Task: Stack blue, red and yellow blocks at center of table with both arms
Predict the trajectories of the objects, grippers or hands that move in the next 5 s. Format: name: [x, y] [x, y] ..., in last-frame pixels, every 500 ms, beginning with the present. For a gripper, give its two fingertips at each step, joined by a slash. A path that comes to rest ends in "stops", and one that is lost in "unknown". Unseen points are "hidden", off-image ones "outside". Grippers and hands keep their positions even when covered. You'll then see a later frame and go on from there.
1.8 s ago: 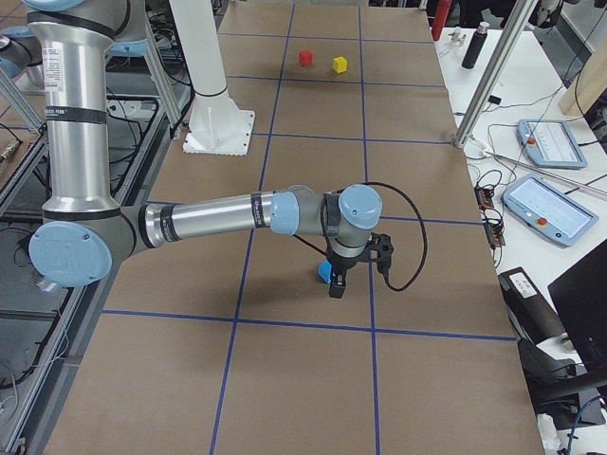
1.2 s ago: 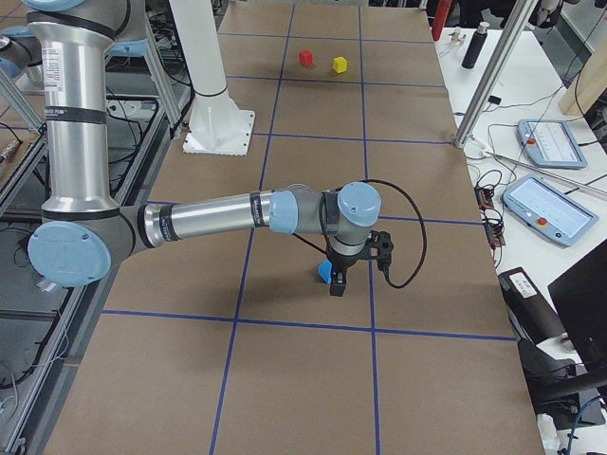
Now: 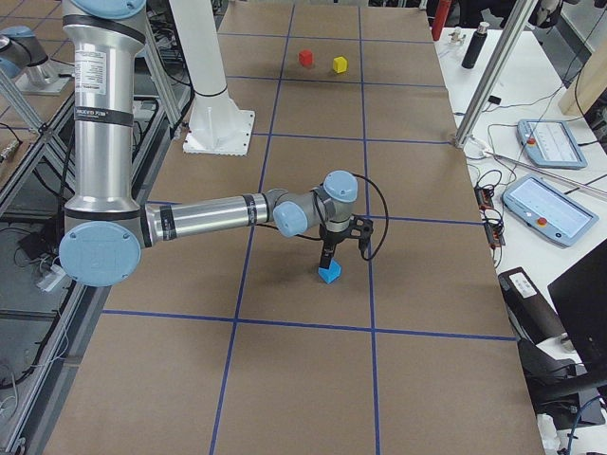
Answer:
blue block: [329, 272] [329, 272] [329, 272] [329, 272] [329, 272] [330, 272] [330, 272] [331, 272] [334, 244] [339, 204] [343, 164]
robot's right gripper: [332, 243]/[325, 267] [332, 247]/[322, 269] [336, 251]/[324, 272] [339, 254]/[324, 273] [340, 254]/[324, 273] [339, 256]/[323, 274] [337, 258]/[321, 275] [335, 263]/[322, 277] [340, 249]/[331, 259] [355, 201]/[349, 213] [348, 158]/[344, 169]

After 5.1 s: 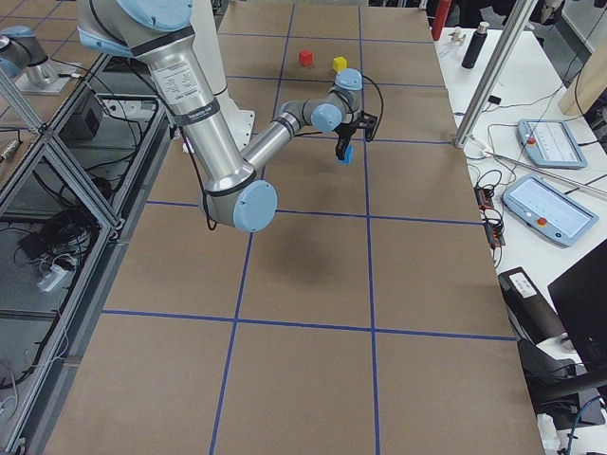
blue block: [344, 154] [339, 146] [335, 139] [330, 132] stops
robot's right gripper: [345, 149]/[341, 159] [334, 125]/[331, 134] [334, 121]/[332, 130] [330, 126]/[329, 135] [328, 128]/[327, 136] [327, 127]/[327, 135] [327, 128]/[326, 136] [327, 128]/[326, 137] [327, 129]/[327, 137] [328, 128]/[328, 137] [329, 121]/[329, 136]

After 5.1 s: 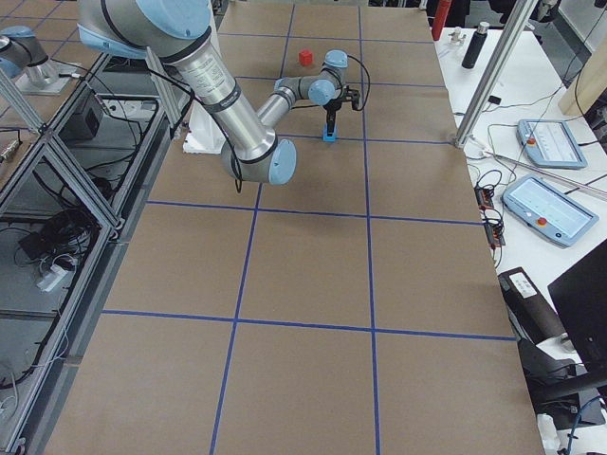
red block: [305, 58] [305, 58] [305, 58] [305, 58] [305, 58] [305, 58] [305, 58] [310, 63] [318, 72] [328, 85] [338, 100]
robot's left gripper: outside/[336, 0] [336, 7]/[337, 15] [331, 25]/[332, 33] [315, 38]/[319, 46] [304, 45]/[311, 52] [302, 51]/[309, 59] [301, 55]/[307, 62] [302, 58]/[305, 63] [313, 70]/[314, 75] [327, 84]/[325, 90] [338, 100]/[336, 108]
robot's right gripper: [329, 121]/[329, 135] [333, 122]/[332, 139] [333, 142]/[331, 160] [332, 153]/[331, 172] [332, 154]/[331, 173] [332, 158]/[330, 177] [331, 160]/[330, 179] [331, 161]/[330, 180] [331, 165]/[330, 184] [336, 181]/[336, 201] [339, 197]/[341, 217]

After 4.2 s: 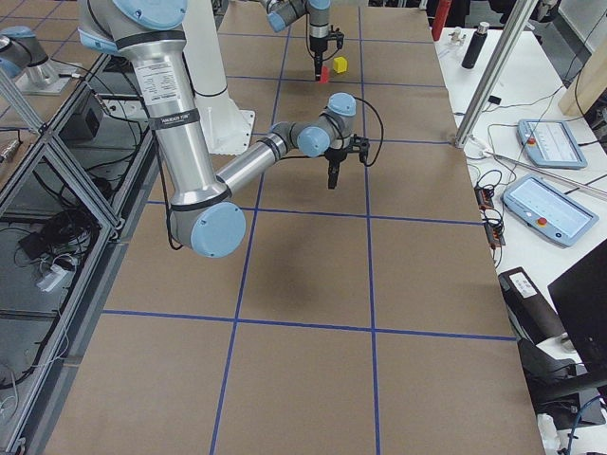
red block: [322, 75] [332, 90] [340, 105] [337, 111] [333, 118] [331, 122] stops
robot's left gripper: [319, 75]/[319, 81] [332, 91]/[330, 98] [339, 104]/[336, 111] [331, 112]/[328, 119] [328, 115]/[325, 123] [329, 120]/[327, 128] stops
robot's right gripper: [333, 169]/[331, 188] [338, 189]/[339, 209] [340, 201]/[341, 221] [340, 209]/[342, 230] stops

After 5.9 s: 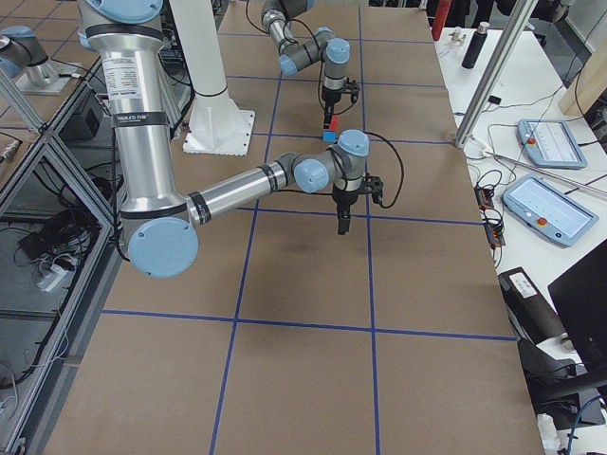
robot's left gripper: [328, 120]/[327, 128] [328, 120]/[327, 128] [328, 120]/[326, 128] [327, 121]/[326, 129] [327, 121]/[326, 129] [327, 120]/[326, 130] [328, 114]/[326, 128] [331, 88]/[328, 101] [336, 59]/[335, 71] [337, 48]/[339, 59] [339, 53]/[344, 63]

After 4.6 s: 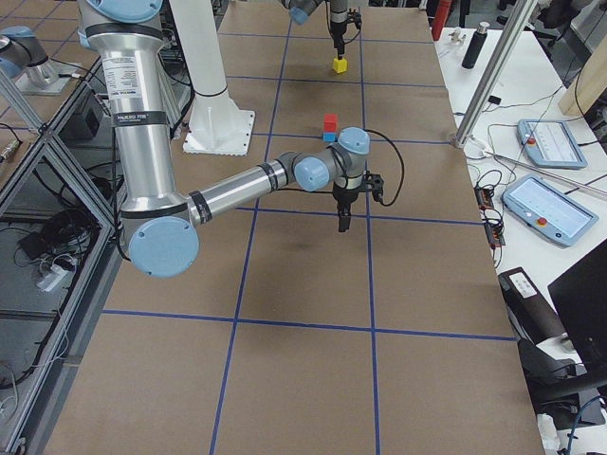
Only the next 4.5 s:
yellow block: [340, 64] [340, 64] [340, 65] [339, 66] [339, 67] [339, 73] [339, 87] [338, 99] [337, 106] [337, 110]
robot's left gripper: [337, 48]/[340, 59] [339, 54]/[345, 64] [339, 57]/[345, 67] [339, 59]/[344, 68] [334, 65]/[338, 70] [343, 70]/[346, 74] [346, 83]/[347, 89] [338, 98]/[339, 106] [337, 106]/[338, 114] [335, 107]/[335, 116]

